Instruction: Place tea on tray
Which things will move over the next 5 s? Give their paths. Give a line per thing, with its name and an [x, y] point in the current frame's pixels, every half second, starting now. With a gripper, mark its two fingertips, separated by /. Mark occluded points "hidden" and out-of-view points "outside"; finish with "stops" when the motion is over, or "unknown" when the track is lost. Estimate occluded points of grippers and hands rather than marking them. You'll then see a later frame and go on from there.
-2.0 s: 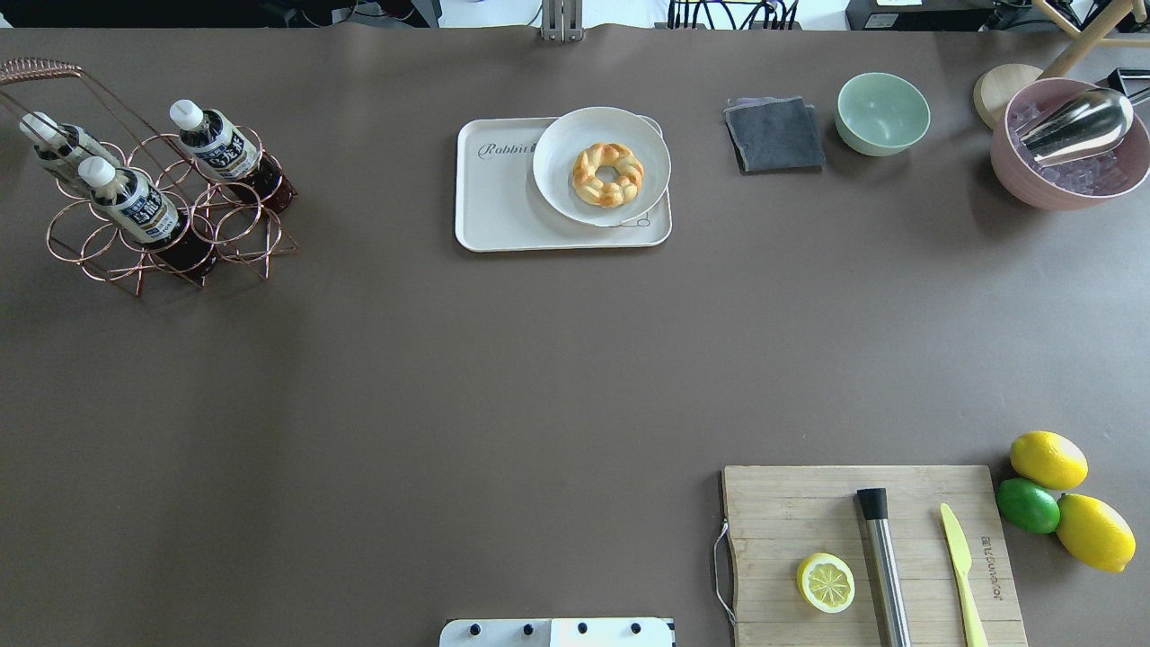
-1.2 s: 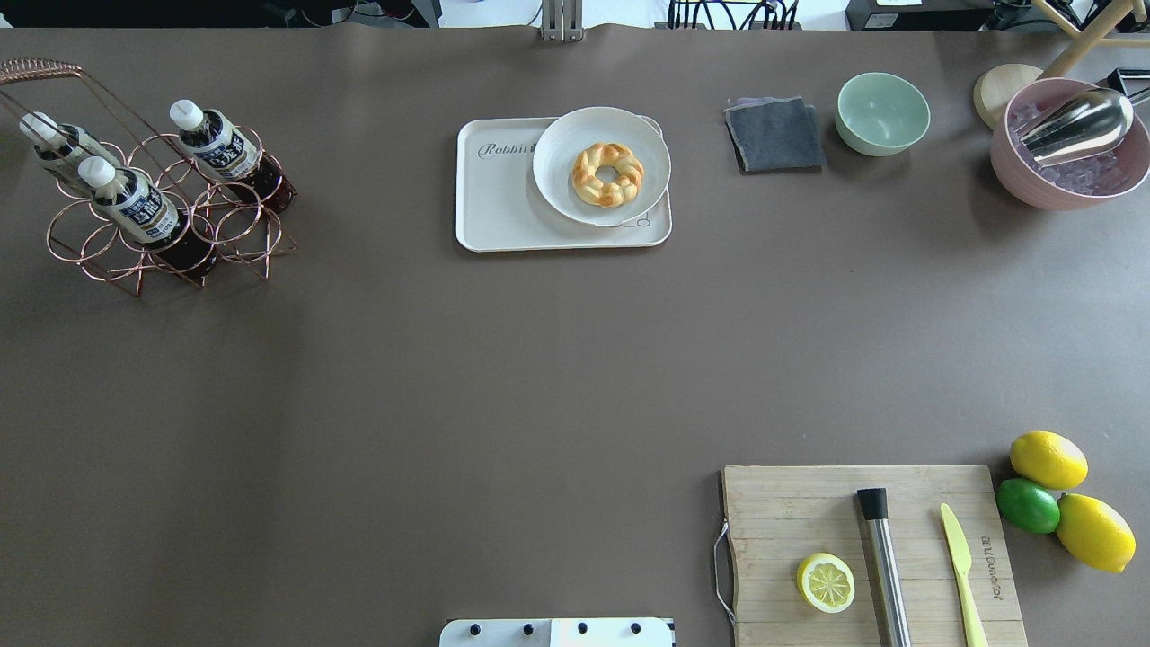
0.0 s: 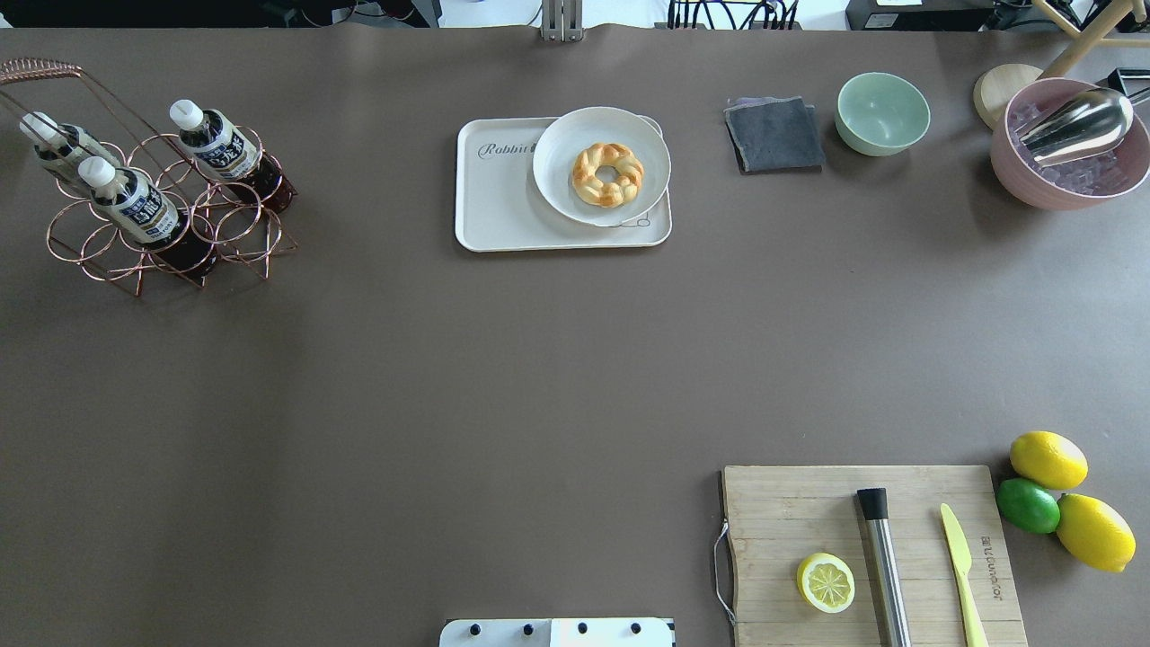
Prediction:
tea bottle with white cap: [155, 223] [155, 223] [155, 223] [155, 223] [155, 223] [155, 223] [155, 223] [155, 223] [154, 222] [136, 205] [110, 196]
left gripper: outside outside outside outside outside [129, 182]/[75, 185] [128, 181]/[77, 185] [121, 176]/[88, 182] [112, 172]/[87, 181] [86, 155]/[59, 166] [65, 142]/[40, 156]

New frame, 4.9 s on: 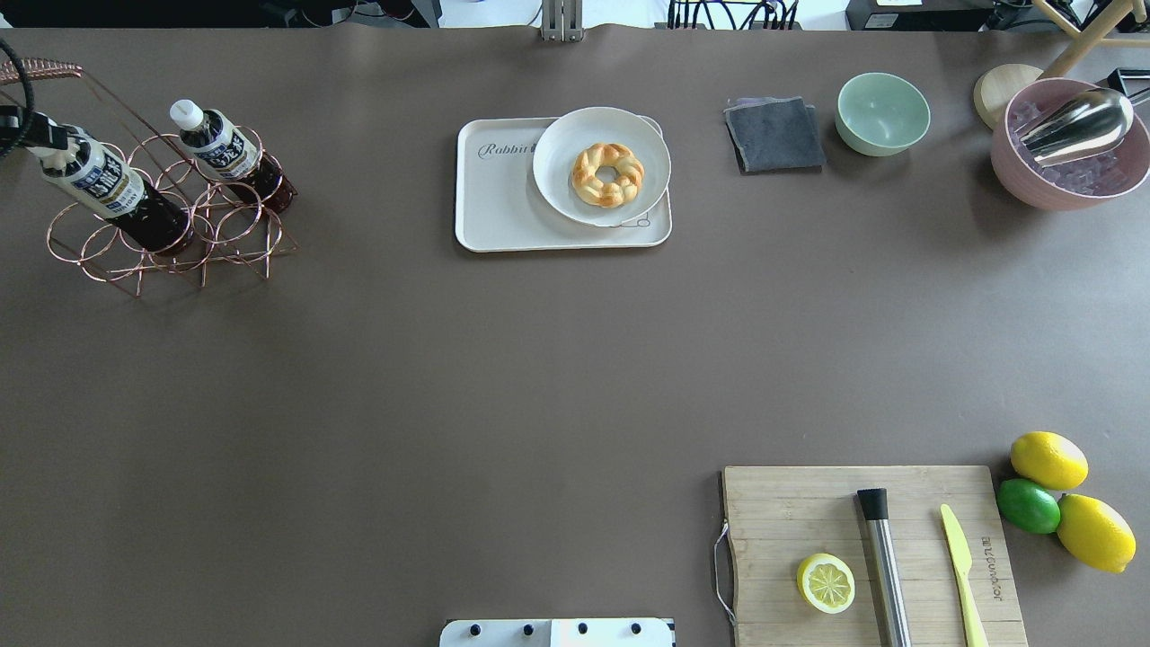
tea bottle with white cap: [119, 194] [70, 203] [152, 223] [456, 305] [494, 325] [533, 345] [566, 361] stops
left gripper: [65, 142]/[40, 156] outside [90, 155]/[62, 172] [453, 256]/[413, 264] [503, 283]/[458, 289] [553, 311]/[503, 313] [598, 330]/[536, 330] [546, 268]/[468, 271] [375, 206]/[303, 211] [232, 188]/[162, 191] [175, 198]/[103, 199]
right gripper: outside outside outside outside outside outside outside [987, 233]/[1051, 232] [744, 248]/[830, 254] [585, 280]/[673, 290] [564, 305]/[634, 312]

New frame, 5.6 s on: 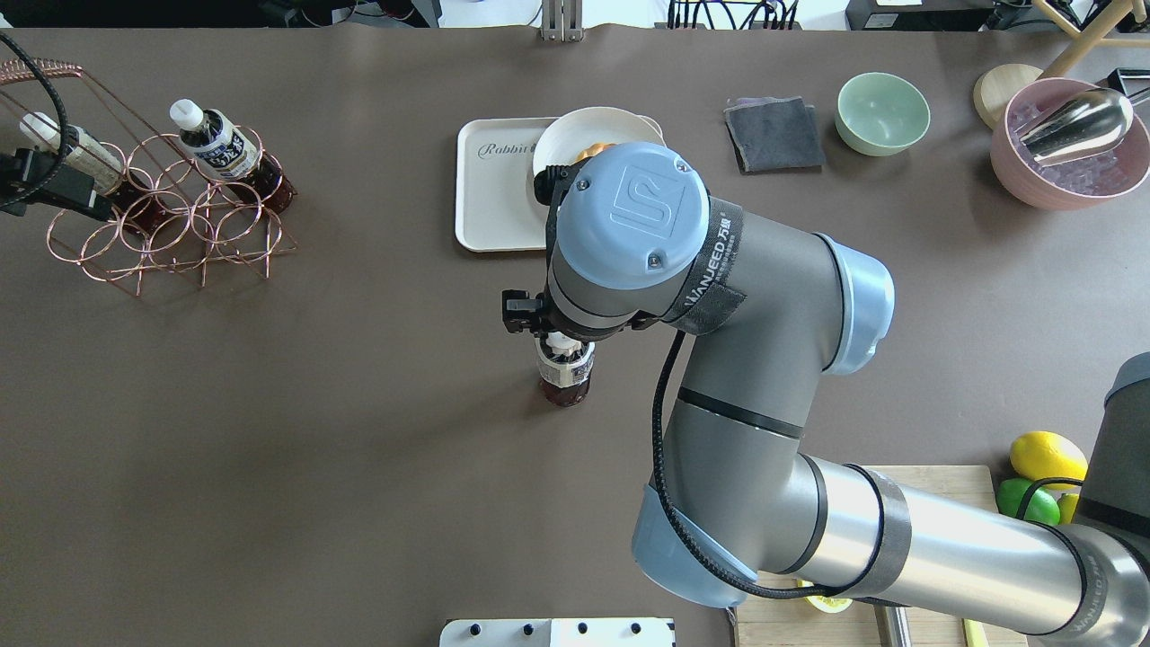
tea bottle with white cap: [566, 361] [561, 346] [538, 259] [517, 178] hidden hidden hidden hidden hidden [492, 147] [492, 147]
right gripper: [541, 334]/[589, 338] [542, 319]/[581, 323] [518, 225]/[554, 229] [489, 131]/[525, 134] [476, 110]/[512, 112] [464, 93]/[503, 95] [458, 92]/[509, 95] [453, 92]/[514, 95] outside [663, 50]/[740, 43] [865, 129]/[946, 116]

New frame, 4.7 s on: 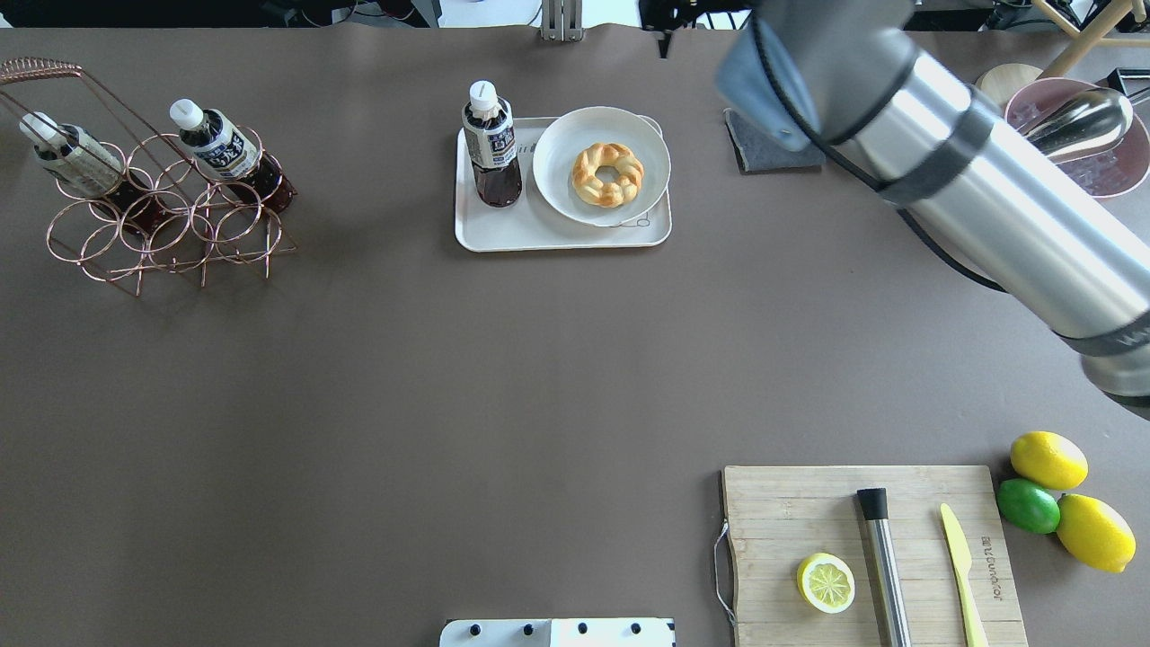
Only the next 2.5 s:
right gripper: [663, 50]/[740, 43] [944, 161]/[1022, 146] outside outside outside outside

